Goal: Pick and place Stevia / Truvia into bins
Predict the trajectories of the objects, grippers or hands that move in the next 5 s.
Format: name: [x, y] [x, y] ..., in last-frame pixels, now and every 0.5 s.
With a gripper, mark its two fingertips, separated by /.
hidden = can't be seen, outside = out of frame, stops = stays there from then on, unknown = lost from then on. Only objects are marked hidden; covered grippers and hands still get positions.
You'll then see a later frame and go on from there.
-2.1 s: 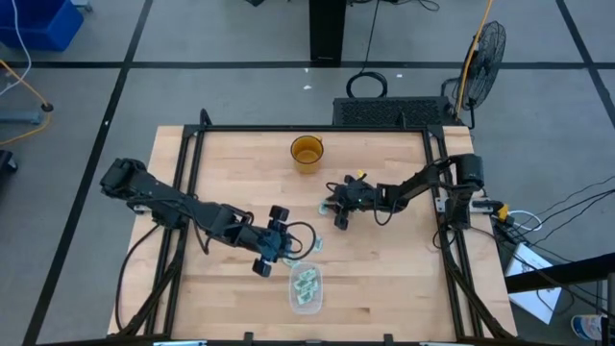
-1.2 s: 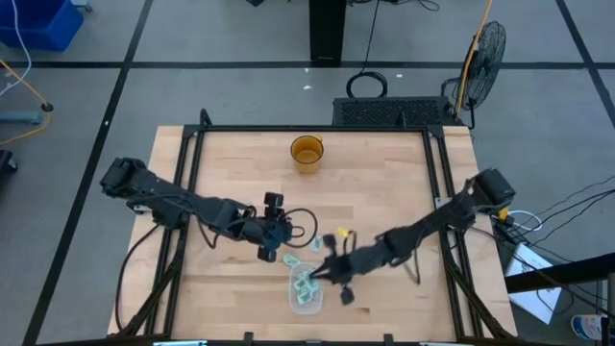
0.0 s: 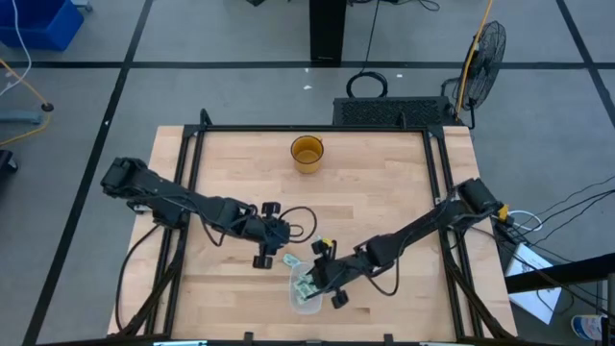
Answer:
green sweetener packet: [316, 244] [316, 244] [316, 244] [316, 244] [316, 244] [316, 246] [317, 248] [312, 258] [303, 284] stops
robot's right gripper: [309, 283]/[306, 276] [317, 258]/[316, 251] [318, 240]/[318, 233] [319, 239]/[319, 232] [315, 235]/[316, 229] [315, 237]/[316, 231] [316, 239]/[317, 234] [312, 243]/[312, 243] [301, 287]/[301, 287] [303, 286]/[302, 283] [303, 287]/[300, 279]

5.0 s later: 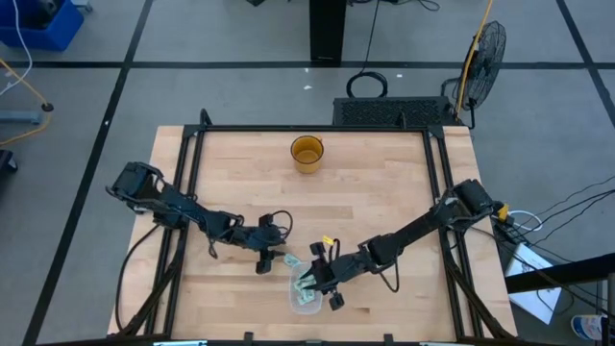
green sweetener packet: [291, 260] [295, 259] [289, 259] [297, 264] [306, 270] [310, 275] stops
robot's left gripper: [286, 244]/[285, 254] [290, 248]/[289, 255] [286, 253]/[286, 253] [286, 265]/[286, 265] [300, 278]/[300, 278] [302, 270]/[302, 278] [262, 227]/[261, 236] [213, 193]/[211, 201] [226, 205]/[224, 212] [214, 199]/[212, 207] [234, 223]/[231, 231]
robot's right gripper: [303, 287]/[300, 279] [304, 285]/[302, 277] [308, 284]/[306, 276] [316, 279]/[313, 272] [320, 274]/[318, 266] [321, 272]/[319, 264] [354, 238]/[352, 230] [378, 223]/[377, 216] [386, 219]/[384, 212] stops

